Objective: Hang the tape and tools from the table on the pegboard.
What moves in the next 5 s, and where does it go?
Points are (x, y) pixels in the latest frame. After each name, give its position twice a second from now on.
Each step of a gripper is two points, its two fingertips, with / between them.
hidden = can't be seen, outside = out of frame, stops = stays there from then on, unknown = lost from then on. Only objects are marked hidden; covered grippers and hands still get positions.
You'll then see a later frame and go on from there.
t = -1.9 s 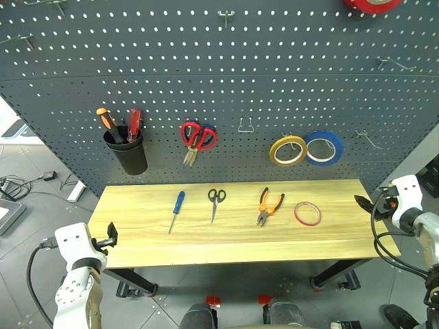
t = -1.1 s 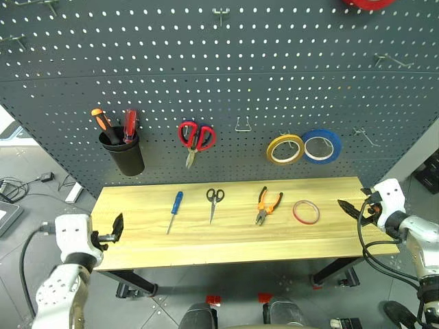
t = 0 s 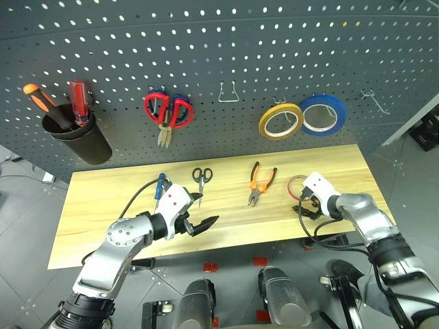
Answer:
red tape roll: (300, 188) (303, 187) (349, 152) (377, 109) (365, 96) (352, 93) (356, 92) (353, 91) stops
orange-handled pliers: (260, 184) (261, 181) (255, 179) (251, 178) (249, 178) (250, 178) (249, 178) (250, 179) (261, 184) (272, 191) (277, 195)
small black-handled scissors: (202, 184) (202, 180) (195, 180) (191, 181) stops
blue screwdriver: (158, 193) (158, 189) (151, 192) (147, 194) (145, 195) stops
left gripper: (204, 195)/(219, 216) (228, 196)/(241, 223) (247, 184)/(261, 213) (251, 173)/(266, 201) (228, 175)/(242, 201) (191, 179)/(205, 203) (176, 182)/(191, 204) (179, 183)/(194, 206) (198, 191)/(210, 215) (216, 196)/(227, 222) (219, 198)/(229, 224)
right gripper: (292, 207)/(307, 193) (298, 199)/(306, 193) (331, 165)/(337, 162) (354, 121)/(360, 118) (304, 152)/(321, 145) (251, 179)/(273, 171) (240, 186)/(261, 182) (237, 191)/(259, 186) (254, 197)/(269, 191) (273, 205)/(282, 198) (271, 204)/(292, 196)

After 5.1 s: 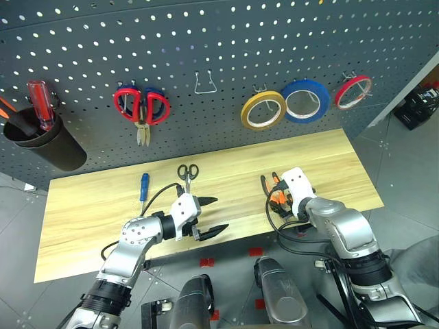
red tape roll: (353, 92) (350, 93) (350, 91) (345, 91) (350, 91) (350, 92) (344, 91) (342, 92) (342, 93) (344, 94) (346, 95)
orange-handled pliers: (278, 195) (276, 197) (274, 195) (274, 194) (255, 165) (219, 86) (201, 30) (191, 32) (192, 51) (200, 68) (207, 74)
left gripper: (219, 199)/(229, 224) (212, 199)/(222, 225) (214, 202)/(225, 227) (215, 204)/(226, 229) (210, 193)/(224, 216) (194, 152)/(217, 173) (178, 114)/(208, 131) (167, 104)/(200, 118) (164, 108)/(196, 120) (163, 129)/(193, 137) (165, 166)/(193, 168)
right gripper: (270, 203)/(294, 195) (261, 199)/(283, 192) (263, 201)/(282, 193) (264, 199)/(279, 193) (250, 173)/(259, 168) (216, 105)/(227, 100) (198, 56)/(210, 51) (190, 60)/(201, 55) (192, 78)/(209, 66) (198, 110)/(226, 89) (206, 160)/(234, 145)

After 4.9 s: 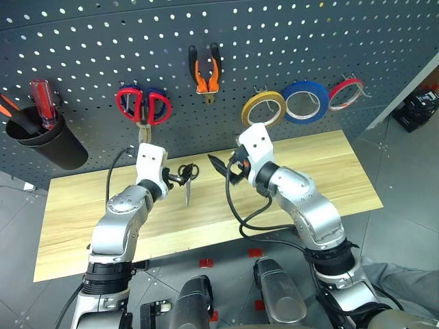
red tape roll: (346, 95) (349, 95) (350, 96) (350, 95) (349, 95) (350, 95) (353, 96) (357, 97) stops
orange-handled pliers: (206, 74) (209, 74) (211, 74) (209, 74) (210, 74) (212, 74) (215, 73) stops
small black-handled scissors: (188, 180) (190, 180) (191, 180) (190, 180) (175, 150) (158, 131) (149, 124) (150, 116) (153, 112) stops
blue screwdriver: (144, 195) (146, 194) (146, 194) (145, 195) (145, 195) (146, 194) (148, 193) stops
left gripper: (163, 162)/(192, 164) (171, 183)/(196, 184) (181, 186)/(196, 184) (185, 184)/(189, 184) (170, 155)/(175, 156) (153, 138)/(160, 139) (143, 134)/(154, 136) (139, 132)/(162, 136) (135, 166)/(161, 167) (134, 188)/(157, 187) (140, 191)/(152, 191)
right gripper: (207, 154)/(237, 139) (202, 187)/(224, 166) (204, 196)/(225, 176) (217, 200)/(234, 177) (219, 179)/(238, 147) (218, 171)/(237, 136) (215, 169)/(233, 133) (213, 167)/(230, 130) (206, 184)/(222, 151) (199, 196)/(214, 166) (198, 196)/(213, 165)

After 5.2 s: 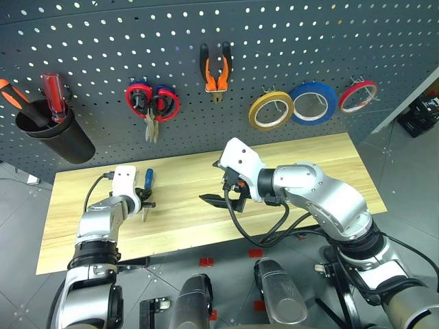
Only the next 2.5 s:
red tape roll: (357, 97) (359, 98) (358, 100) (358, 103) (358, 109) (355, 119)
orange-handled pliers: (216, 73) (219, 74) (222, 74) (225, 75) (227, 83) (232, 93)
small black-handled scissors: (150, 112) (153, 111) (156, 111) (159, 110) (164, 116) (171, 123)
blue screwdriver: (147, 191) (110, 158) (65, 116) (19, 74) (54, 121) (69, 127)
left gripper: (143, 192)/(150, 192) (107, 161)/(116, 161) (62, 123)/(73, 123) (16, 84)/(30, 84) (53, 120)/(81, 114) (104, 169)/(131, 167)
right gripper: (198, 196)/(212, 164) (195, 182)/(209, 147) (190, 163)/(205, 126) (185, 145)/(200, 104) (202, 155)/(221, 121) (231, 171)/(255, 147)

